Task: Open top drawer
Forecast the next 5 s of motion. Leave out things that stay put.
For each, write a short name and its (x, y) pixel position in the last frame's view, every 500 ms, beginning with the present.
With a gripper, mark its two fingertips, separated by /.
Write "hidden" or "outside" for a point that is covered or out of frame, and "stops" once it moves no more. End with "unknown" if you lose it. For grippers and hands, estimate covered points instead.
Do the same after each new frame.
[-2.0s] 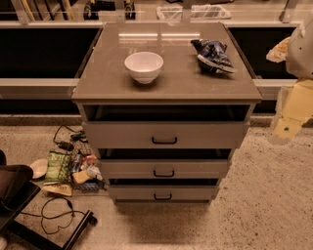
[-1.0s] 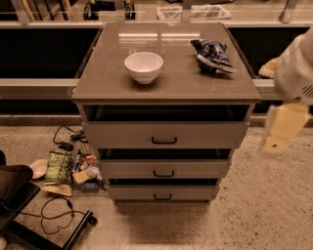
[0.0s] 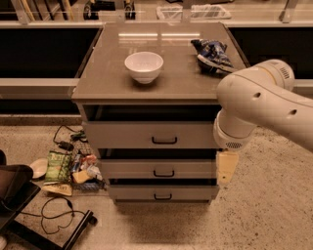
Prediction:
robot gripper with yellow fingers: (223, 184)/(221, 122) (223, 182)/(220, 121) (219, 174)/(217, 118) (216, 166)/(214, 116) (212, 164)/(212, 116) (210, 158)/(212, 123) (211, 148)/(213, 133) (212, 146)/(213, 134) (212, 144)/(214, 135) (212, 154)/(214, 132) (212, 163)/(215, 130)

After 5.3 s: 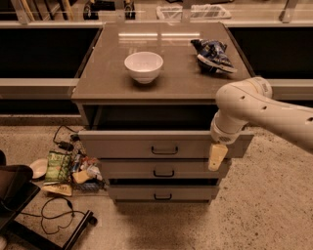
grey top drawer: (165, 133) (165, 137) (165, 141) (165, 143) (165, 145) (166, 146) (166, 148) (166, 151) stops
robot gripper with yellow fingers: (212, 169)/(216, 128) (213, 167)/(217, 140) (215, 165)/(218, 148) (215, 168)/(218, 151) (216, 170)/(218, 154) (218, 173)/(220, 158) (223, 174)/(225, 161) (230, 174)/(232, 165) (232, 174)/(234, 166) (232, 174)/(234, 166) (230, 187)/(234, 159)

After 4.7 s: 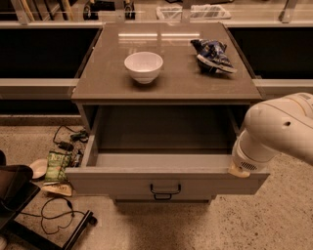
grey top drawer: (166, 151) (166, 151) (166, 151) (166, 151) (166, 153) (166, 154) (166, 157) stops
robot gripper with yellow fingers: (232, 174)/(234, 166) (229, 194)/(234, 156) (227, 203)/(235, 158) (227, 206)/(235, 165) (228, 203)/(236, 172) (231, 195)/(236, 177) (234, 193)/(237, 182) (234, 194)/(237, 182) (234, 194)/(237, 182) (233, 199)/(237, 179) (231, 213)/(238, 169)

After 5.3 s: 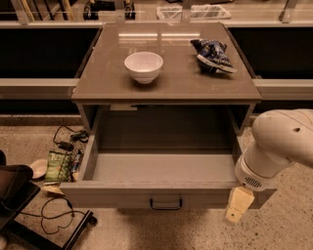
grey top drawer: (166, 159) (166, 159) (166, 159) (166, 159) (166, 162) (166, 164) (166, 165) (167, 166) (167, 173) (167, 179) (167, 180)
robot gripper with yellow fingers: (230, 223)/(239, 162) (230, 226)/(236, 162) (228, 238)/(230, 164) (226, 234)/(230, 173) (227, 227)/(232, 187) (229, 219)/(234, 197) (229, 218)/(234, 198) (231, 220)/(235, 202) (233, 227)/(235, 210) (234, 232)/(235, 215) (234, 235)/(235, 215)

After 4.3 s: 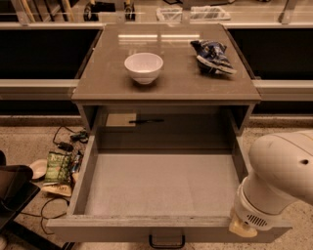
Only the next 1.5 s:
robot gripper with yellow fingers: (234, 231)/(235, 215) (234, 234)/(235, 215) (234, 248)/(236, 208) (238, 248)/(240, 198)

